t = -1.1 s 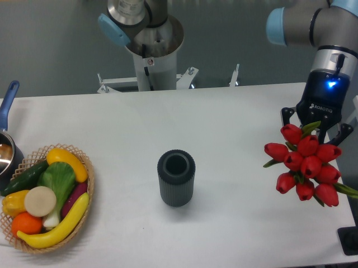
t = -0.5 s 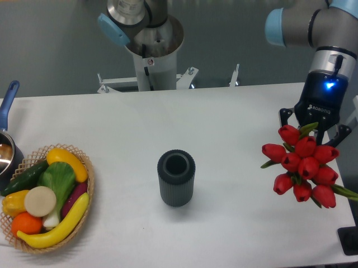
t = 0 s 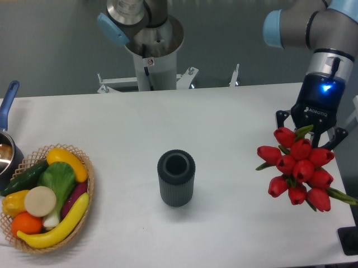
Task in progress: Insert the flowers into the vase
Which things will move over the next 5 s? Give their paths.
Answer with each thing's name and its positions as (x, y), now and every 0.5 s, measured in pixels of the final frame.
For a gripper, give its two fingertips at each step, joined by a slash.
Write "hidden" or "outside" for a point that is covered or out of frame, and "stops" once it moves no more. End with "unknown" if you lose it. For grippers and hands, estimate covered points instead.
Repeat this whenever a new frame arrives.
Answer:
red tulip bouquet: (299, 168) (282, 176) (252, 158) (217, 116) (188, 106) (170, 118) (168, 132) (170, 149) (169, 156) (172, 159) (175, 162)
gripper: (303, 169)/(286, 163) (287, 181)/(270, 174) (253, 172)/(238, 162) (216, 138)/(202, 126) (188, 128)/(176, 115) (173, 137)/(161, 125) (170, 146)/(159, 134) (175, 163)/(164, 152) (173, 167)/(163, 156) (177, 170)/(163, 155) (190, 174)/(164, 149)

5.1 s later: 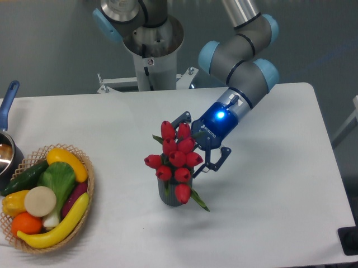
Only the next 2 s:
gripper: (191, 174)/(165, 149) (204, 171)/(176, 148) (261, 143)/(226, 130) (333, 106)/(291, 104) (333, 93)/(299, 84)

